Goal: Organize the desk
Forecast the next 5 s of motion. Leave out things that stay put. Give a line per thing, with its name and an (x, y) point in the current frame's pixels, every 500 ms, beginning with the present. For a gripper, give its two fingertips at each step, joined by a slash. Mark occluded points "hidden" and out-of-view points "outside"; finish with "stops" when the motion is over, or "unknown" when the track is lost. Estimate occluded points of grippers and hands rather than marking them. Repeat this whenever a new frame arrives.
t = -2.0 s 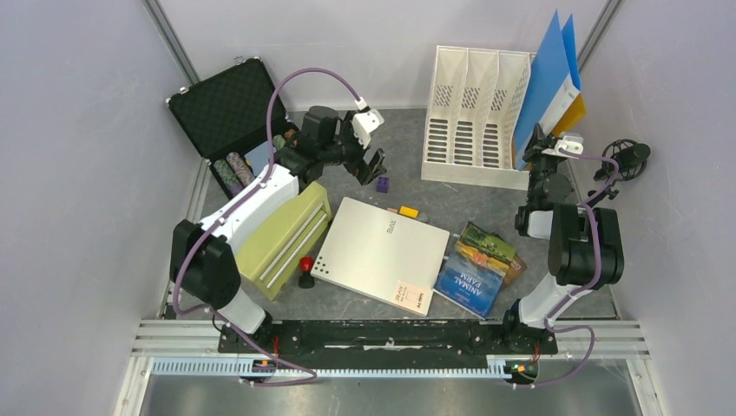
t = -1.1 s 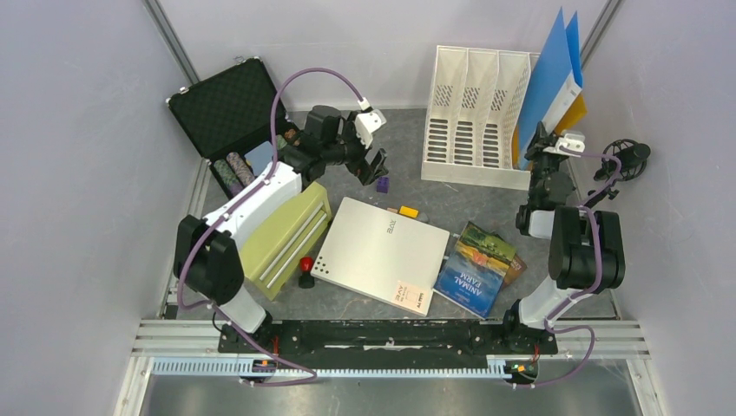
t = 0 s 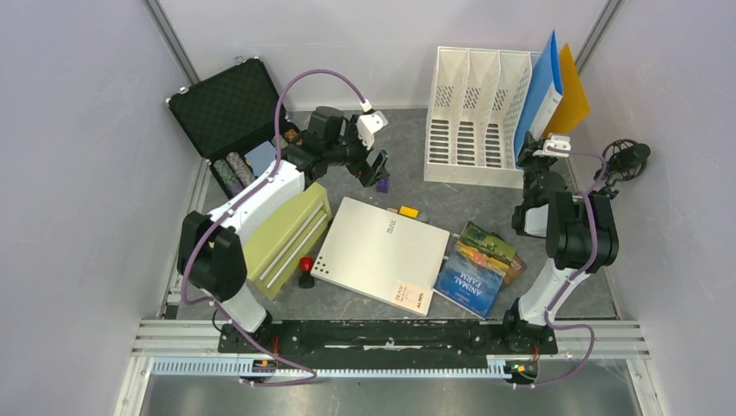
white binder: (381, 255) (381, 255) (381, 255) (381, 255) (381, 255) (381, 255) (381, 255) (381, 255) (384, 251) (387, 241) (390, 218)
robot's left gripper: (372, 150)/(389, 174) (372, 153)/(388, 177) (358, 149)/(378, 173) (344, 197)/(352, 232) (346, 241)/(340, 275) (349, 261)/(340, 294) (340, 260)/(331, 291) (345, 255)/(336, 281) (342, 259)/(338, 269) (347, 244)/(344, 252) (357, 222)/(355, 229)
robot's right gripper: (530, 132)/(533, 132) (524, 132)/(548, 133) (524, 131)/(564, 129) (428, 199)/(444, 169) (392, 224)/(397, 196) (383, 235)/(387, 212) (379, 235)/(381, 214) (378, 236)/(379, 216) (379, 235)/(381, 215) (375, 212)/(379, 189) (380, 172)/(388, 146)

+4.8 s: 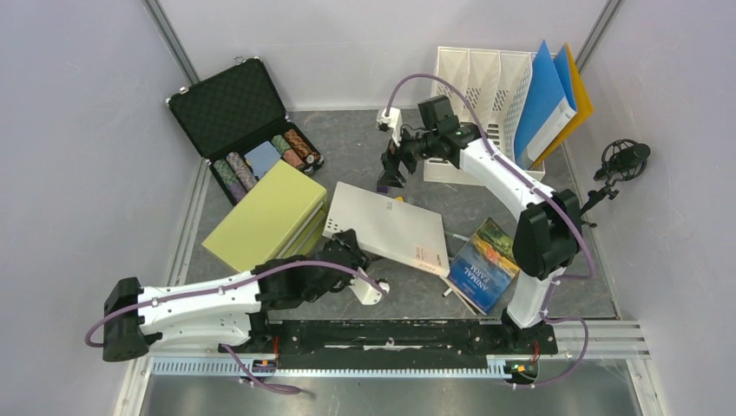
white binder: (388, 228) (397, 196) (406, 165) (402, 165) (397, 168) (397, 173) (397, 176) (397, 168) (395, 162) (389, 168) (386, 167)
robot's left gripper: (353, 231)/(350, 238) (364, 210)/(362, 217) (372, 164)/(371, 172) (367, 159)/(366, 167) (372, 159)/(371, 168) (373, 166)/(373, 174) (365, 166)/(365, 175) (331, 112)/(347, 152) (323, 120)/(336, 156) (339, 149)/(343, 175) (344, 174)/(344, 174)
robot's right gripper: (378, 183)/(384, 158) (393, 155)/(404, 128) (456, 138)/(480, 100) (460, 180)/(474, 143) (446, 190)/(455, 153) (441, 194)/(447, 163) (438, 187)/(439, 179) (453, 179)/(456, 173) (447, 186)/(449, 179) (440, 193)/(441, 186) (436, 190)/(438, 183)

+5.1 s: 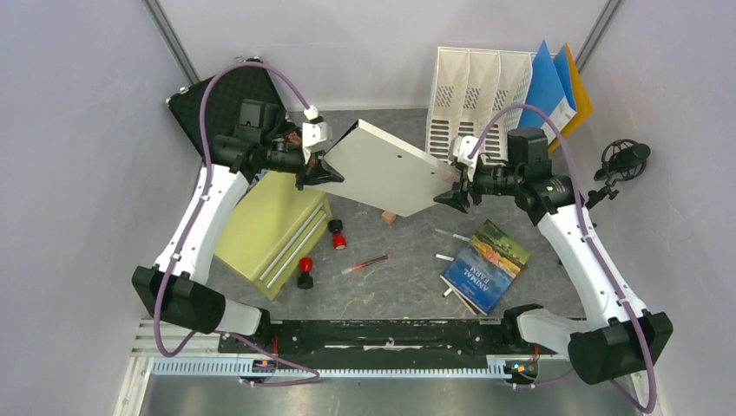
white binder: (385, 168) (395, 179) (397, 184) (410, 178) (432, 166) (498, 97) (530, 66) (535, 62) (536, 61) (526, 74) (527, 79)
robot's left gripper: (343, 177)/(343, 177) (347, 186)/(347, 186) (351, 189)/(351, 189) (351, 189)/(351, 189) (344, 142)/(355, 179) (326, 127)/(348, 159) (329, 133)/(350, 162) (333, 135)/(354, 164) (335, 135)/(355, 163) (338, 137)/(358, 164) (341, 139)/(360, 165)
robot's right gripper: (433, 198)/(438, 176) (419, 190)/(426, 154) (408, 194)/(411, 167) (407, 190)/(408, 182) (422, 184)/(425, 177) (510, 92)/(518, 88) (535, 53)/(544, 52) (535, 54)/(544, 53) (537, 54)/(545, 54) (523, 80)/(530, 80) (523, 86)/(531, 86)

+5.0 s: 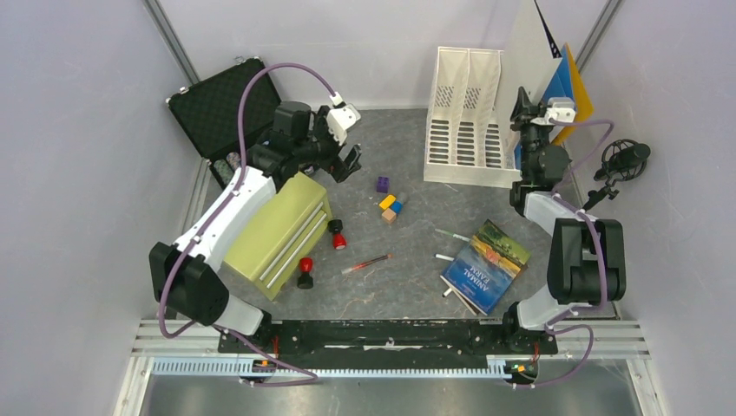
white binder: (527, 79) (518, 94) (517, 93) (520, 89) (513, 100) (514, 110) (520, 111) stops
robot's left gripper: (341, 139)/(361, 165) (346, 145)/(364, 170) (348, 147)/(366, 172) (352, 148)/(369, 172) (354, 150)/(370, 174) (355, 150)/(371, 174) (356, 152)/(372, 175) (346, 148)/(365, 170) (350, 169)/(367, 196) (376, 202)/(383, 235) (378, 204)/(385, 237)
robot's right gripper: (523, 86)/(530, 86) (509, 107)/(516, 106) (509, 106)/(516, 106) (512, 100)/(519, 99) (502, 124)/(509, 123) (511, 137)/(520, 137) (513, 121)/(541, 121) (519, 129)/(558, 123) (495, 217)/(518, 193) (485, 241)/(498, 218) (490, 250)/(499, 227)

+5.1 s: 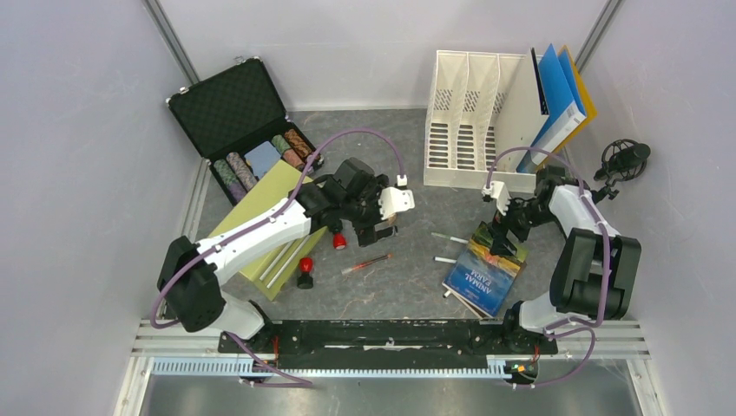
Animal Farm book: (485, 270) (485, 270) (481, 273) (469, 263) (461, 244) (452, 224) (440, 212) (421, 193) (400, 170) (381, 150) (385, 146)
robot's left gripper: (379, 204)/(385, 237) (380, 206)/(386, 239) (378, 206)/(384, 239) (378, 206)/(384, 239) (377, 196)/(385, 229) (391, 186)/(404, 218) (416, 184)/(429, 213) (422, 197)/(427, 224) (416, 211)/(417, 212) (377, 153)/(378, 153) (386, 150)/(386, 149)
robot's right gripper: (489, 252)/(498, 228) (485, 251)/(493, 230) (477, 240)/(479, 234) (473, 226)/(473, 226) (469, 206)/(469, 206) (460, 189)/(460, 189) (454, 176)/(454, 176) (449, 174)/(449, 174) (445, 178)/(447, 170) (440, 175)/(454, 145) (422, 184)/(425, 150)

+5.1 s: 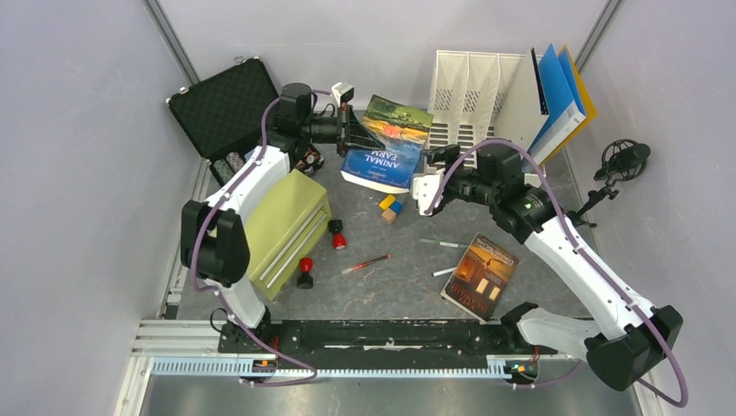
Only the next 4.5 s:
Animal Farm book: (386, 145) (388, 155) (392, 163) (445, 131) (487, 100) (494, 92) (486, 93) (487, 76) (484, 78) (474, 103)
robot's left gripper: (385, 149)/(385, 148) (387, 160)/(388, 159) (383, 172)/(387, 163) (337, 136)/(348, 124) (332, 146)/(345, 137) (332, 149)/(346, 141) stops
robot's right gripper: (417, 185)/(419, 153) (406, 187)/(404, 163) (403, 176)/(402, 174) (470, 147)/(471, 145) (501, 111)/(503, 111) (498, 98)/(500, 98) (486, 103)/(488, 103) (477, 92)/(479, 92) (494, 90)/(496, 90) (479, 111)/(481, 111)

